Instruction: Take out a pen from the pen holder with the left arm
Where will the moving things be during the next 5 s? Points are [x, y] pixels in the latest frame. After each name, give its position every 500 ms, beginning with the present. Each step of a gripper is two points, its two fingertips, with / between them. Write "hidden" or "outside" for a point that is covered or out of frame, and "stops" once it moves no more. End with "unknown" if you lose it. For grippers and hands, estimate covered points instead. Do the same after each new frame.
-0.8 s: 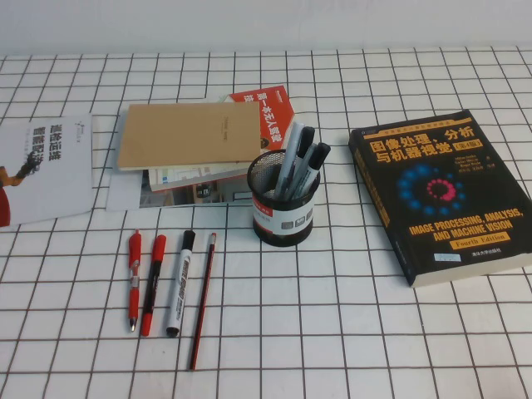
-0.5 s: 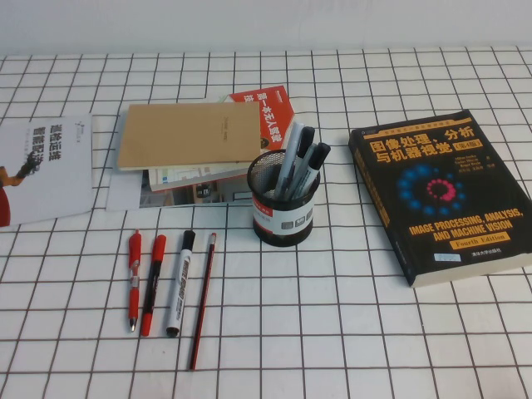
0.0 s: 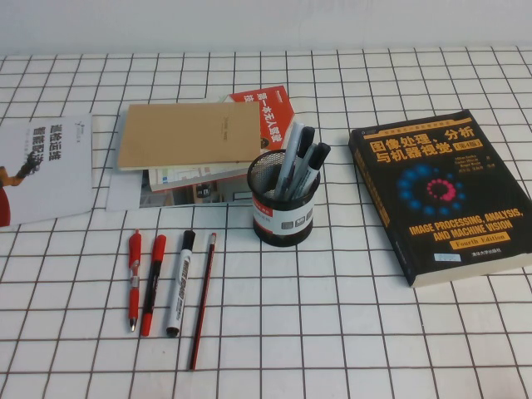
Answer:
white marker with black cap: [293, 177] [293, 177] [293, 177] [293, 177] [293, 177] [293, 177] [293, 177] [293, 177] [289, 176] [284, 164] [278, 149]
black robot gripper: outside outside outside outside [100, 182]/[101, 168] [204, 156]/[208, 142] [290, 148]/[298, 131] [304, 149]/[312, 128] [302, 146]/[308, 132] [302, 128]/[308, 117] [302, 106]/[308, 95]

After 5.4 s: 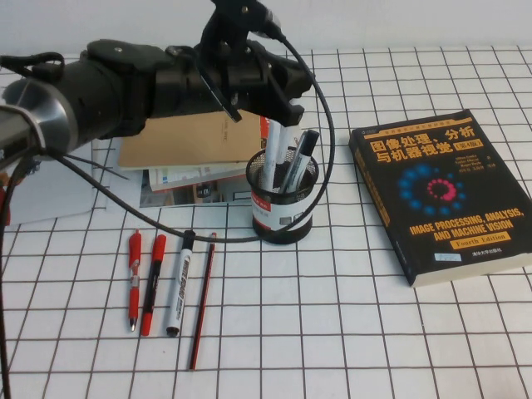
white marker with black cap: [273, 136] [220, 157] [176, 190] [166, 275] [185, 280] [166, 280] stops
white marker with black cap: [180, 283] [180, 283] [180, 283] [180, 283] [198, 282] stops
black robot gripper: [303, 88]/[309, 78] [243, 113]/[251, 104] [193, 150]/[203, 144] [180, 237]/[192, 239] [190, 240]/[205, 241] [176, 239]/[209, 239] [129, 251]/[155, 243] [82, 263]/[101, 248] [54, 270]/[69, 250] outside outside

